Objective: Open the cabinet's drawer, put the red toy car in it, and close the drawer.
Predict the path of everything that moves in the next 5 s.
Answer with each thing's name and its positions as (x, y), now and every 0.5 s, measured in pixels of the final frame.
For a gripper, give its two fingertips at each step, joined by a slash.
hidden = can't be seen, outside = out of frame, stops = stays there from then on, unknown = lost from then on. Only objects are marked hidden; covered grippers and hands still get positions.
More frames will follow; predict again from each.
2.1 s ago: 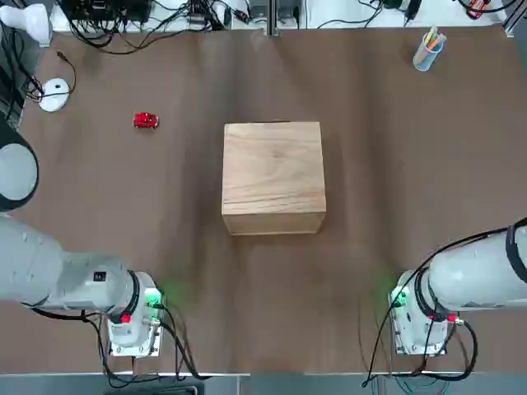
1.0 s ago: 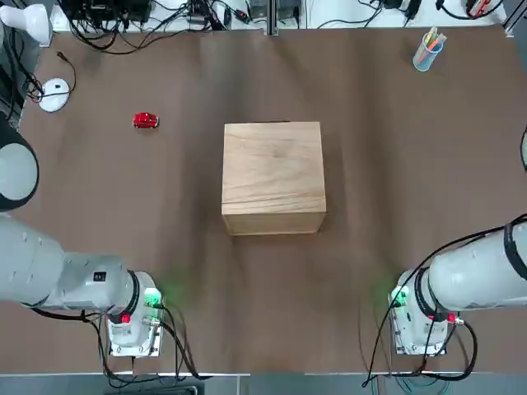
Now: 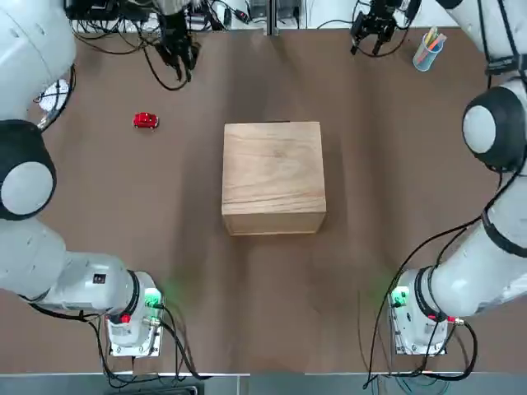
left gripper: (179, 79)/(189, 80) (212, 113)/(215, 113) (221, 118)/(224, 118) (231, 123)/(234, 123) stops
right gripper: (353, 53)/(375, 54) (319, 70)/(334, 76) (305, 88)/(316, 97) (290, 105)/(298, 118) (287, 110)/(294, 122) (282, 117)/(292, 128) (282, 121)/(288, 129) (282, 123)/(285, 126) (281, 123)/(285, 126) stops

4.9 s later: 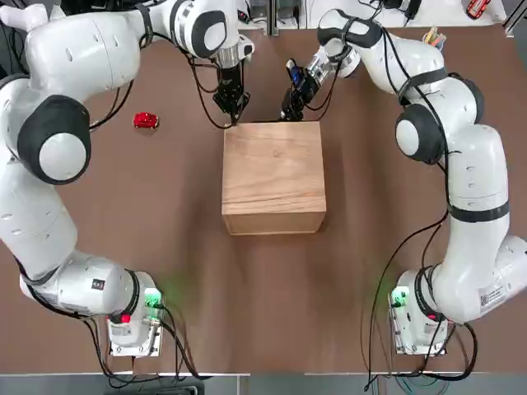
wooden drawer with black handle: (273, 164) (273, 158) (272, 149) (272, 138) (271, 133) (271, 129) stops
left gripper: (232, 125)/(236, 125) (232, 125)/(236, 125) (232, 125)/(236, 125) (232, 125)/(236, 125) (232, 125)/(236, 125) (232, 125)/(236, 125) (232, 125)/(236, 125) (231, 123)/(235, 123) (203, 92)/(209, 90) (154, 74)/(179, 70) (132, 89)/(151, 69)
right gripper: (280, 121)/(283, 123) (278, 114)/(282, 117) (276, 105)/(279, 108) (274, 94)/(277, 97) (272, 89)/(276, 91) (272, 86)/(275, 88) (271, 85)/(275, 87) (273, 79)/(284, 89) (281, 68)/(292, 82) (325, 63)/(339, 68) (378, 34)/(395, 34)

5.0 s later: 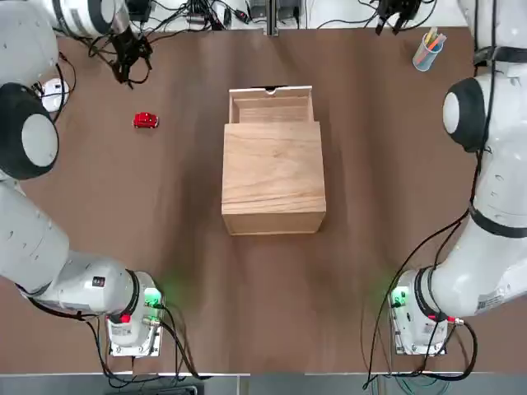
red toy car: (146, 121) (146, 121) (146, 121) (146, 121) (143, 118) (166, 88) (203, 80) (239, 86) (250, 106) (256, 114) (261, 118)
left gripper: (132, 89)/(151, 69) (130, 114)/(142, 92) (137, 126)/(150, 105) (142, 132)/(152, 114) (142, 124)/(149, 111) (164, 95)/(170, 82) (200, 87)/(205, 73) (238, 91)/(240, 80) (249, 110)/(251, 99) (255, 118)/(257, 106) (260, 122)/(262, 110)
right gripper: (378, 34)/(395, 34) (408, 21)/(432, 16) outside outside outside outside outside outside (430, 15)/(459, 13) (386, 40)/(410, 38) (338, 55)/(361, 59)

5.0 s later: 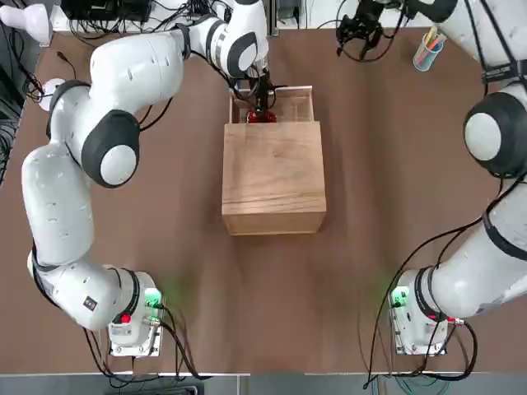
wooden drawer with black handle: (271, 128) (271, 128) (271, 128) (271, 128) (271, 128) (271, 129) (273, 134) (273, 147) (273, 159) (273, 165) (273, 165)
left gripper: (260, 122)/(262, 110) (263, 124)/(264, 105) (245, 89)/(249, 67) (217, 77)/(232, 54) (161, 57)/(182, 40) (111, 40)/(134, 29) outside outside outside outside outside
right gripper: (338, 55)/(361, 59) (321, 50)/(341, 63) (315, 54)/(333, 68) (304, 76)/(309, 80) (299, 82)/(303, 84) (297, 85)/(301, 86) (297, 91)/(300, 92) (296, 103)/(299, 105) (293, 114)/(297, 116) (293, 118)/(299, 120) (298, 99)/(310, 106)

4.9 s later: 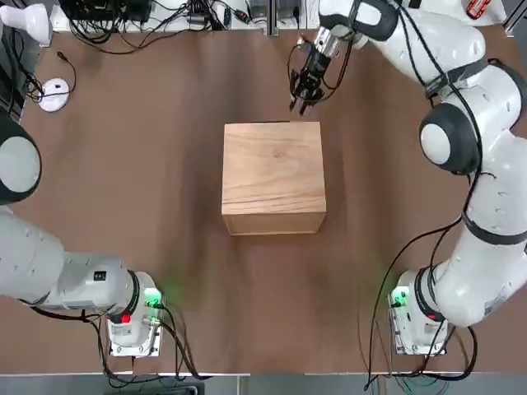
right gripper: (291, 109)/(301, 115) (327, 55)/(346, 69) (387, 28)/(411, 36) outside outside outside outside outside outside outside outside

